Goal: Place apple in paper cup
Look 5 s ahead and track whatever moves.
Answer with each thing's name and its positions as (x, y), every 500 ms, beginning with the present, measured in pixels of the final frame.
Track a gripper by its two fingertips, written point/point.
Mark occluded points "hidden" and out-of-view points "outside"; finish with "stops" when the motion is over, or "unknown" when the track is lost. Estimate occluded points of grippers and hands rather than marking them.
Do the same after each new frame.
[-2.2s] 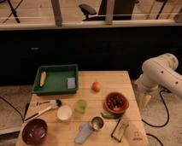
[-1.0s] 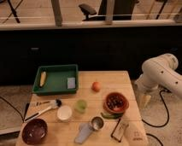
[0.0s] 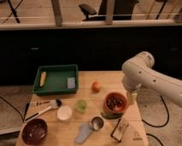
robot's right gripper: (131, 104)/(124, 84) (126, 101)/(119, 82) (123, 98)/(116, 80) (121, 97)/(113, 79) (118, 96)/(111, 79) (116, 95)/(109, 78) (115, 94)/(108, 78) (114, 94)/(106, 78) (113, 93)/(105, 78) (112, 93)/(104, 78) (110, 94)/(102, 79)

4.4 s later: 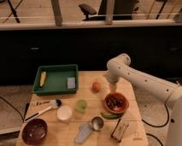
robot's right gripper: (112, 93)/(104, 78) (111, 94)/(103, 79) (109, 93)/(101, 79) (107, 93)/(99, 79) (105, 93)/(98, 79) (104, 93)/(97, 79) (104, 94)/(97, 80) (104, 94)/(97, 80) stops

